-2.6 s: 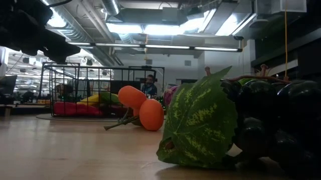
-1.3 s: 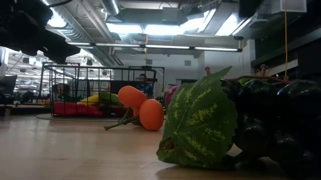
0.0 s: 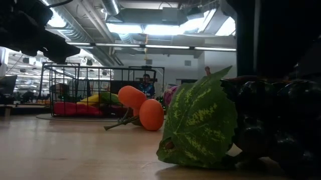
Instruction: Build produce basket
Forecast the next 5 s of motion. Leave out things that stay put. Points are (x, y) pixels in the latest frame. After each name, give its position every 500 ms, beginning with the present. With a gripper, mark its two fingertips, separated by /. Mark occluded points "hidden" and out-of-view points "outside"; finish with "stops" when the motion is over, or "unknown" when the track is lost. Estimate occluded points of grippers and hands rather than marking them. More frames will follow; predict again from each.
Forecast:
dark grape bunch: (251, 124) (258, 110) (256, 110) (256, 106) (208, 83) (159, 60) (128, 59) (121, 93) (120, 100) stops
robot's right gripper: (261, 103)/(243, 100) (302, 176)/(269, 138) (264, 175)/(267, 148) (245, 141)/(249, 134) (179, 39)/(184, 40) (151, 47)/(155, 46) (125, 61)/(129, 62) (122, 60)/(132, 66) (145, 52)/(154, 59) (177, 26)/(183, 35) outside/(189, 12)

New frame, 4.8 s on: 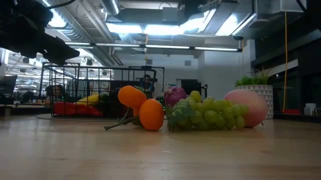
orange tangerine cluster: (140, 109) (140, 109) (140, 109) (145, 109) (153, 111) (150, 109) (149, 109) (149, 110) (150, 110) (151, 110) (146, 105)
robot's right gripper: (184, 9)/(187, 22) outside/(180, 9) (108, 35)/(116, 39) (100, 108)/(106, 97) (130, 117)/(130, 105) (142, 111)/(143, 98) (141, 98)/(151, 89) (131, 105)/(147, 100) (133, 115)/(149, 109) (134, 123)/(148, 116) (132, 124)/(144, 120)

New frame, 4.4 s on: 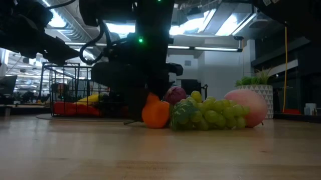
orange tangerine cluster: (151, 111) (147, 106) (142, 101) (141, 79) (127, 80) (89, 92) (78, 95) stops
robot's right gripper: (134, 123)/(149, 116) (133, 123)/(145, 119) (121, 116)/(134, 114) (131, 58)/(142, 61) (123, 32)/(132, 32) (124, 41)/(136, 46) (170, 26)/(178, 31) (193, 15)/(197, 23) (240, 47)/(246, 46) (200, 53)/(207, 63) (167, 20)/(174, 41)

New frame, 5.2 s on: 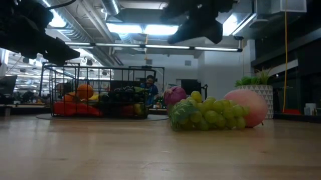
green grape bunch: (209, 113) (209, 113) (208, 114) (206, 113) (199, 99) (172, 32) (147, 9) (127, 13) (121, 11) (116, 16) (110, 22)
robot's right gripper: (161, 28)/(168, 48) (199, 83)/(200, 85) (209, 124)/(207, 118) (202, 129)/(206, 125) (193, 104)/(194, 104) (167, 17)/(167, 17) outside (133, 16)/(133, 17) (124, 10)/(125, 11) (126, 15)/(127, 16) (113, 22)/(114, 23)

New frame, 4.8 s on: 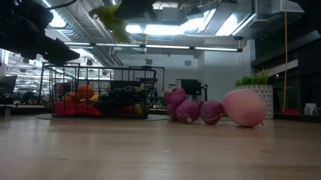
green grape bunch: (112, 21) (107, 24) (100, 17) (96, 68) (87, 87) (85, 89) stops
robot's right gripper: (116, 18)/(117, 20) (111, 20)/(112, 22) (106, 14)/(108, 16) (106, 15)/(109, 18) (117, 33)/(126, 38) (137, 34)/(145, 37) (196, 41)/(202, 38) (152, 45)/(160, 46) (148, 72)/(155, 71) (145, 70)/(153, 69) (132, 60)/(137, 62)

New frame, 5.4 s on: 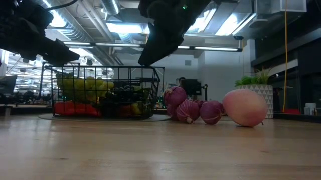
pink peach: (245, 108) (245, 108) (245, 108) (245, 108) (245, 108) (245, 108) (244, 108) (241, 107) (236, 107) (237, 107) (243, 107)
robot's right gripper: (139, 67)/(143, 69) (138, 72)/(143, 73) (167, 75)/(169, 76) (238, 62)/(234, 59) (273, 98)/(272, 90) (277, 136)/(281, 134) (254, 135)/(259, 132) (252, 136)/(256, 133) (248, 131)/(248, 131) (230, 87)/(230, 87) (252, 83)/(252, 83)

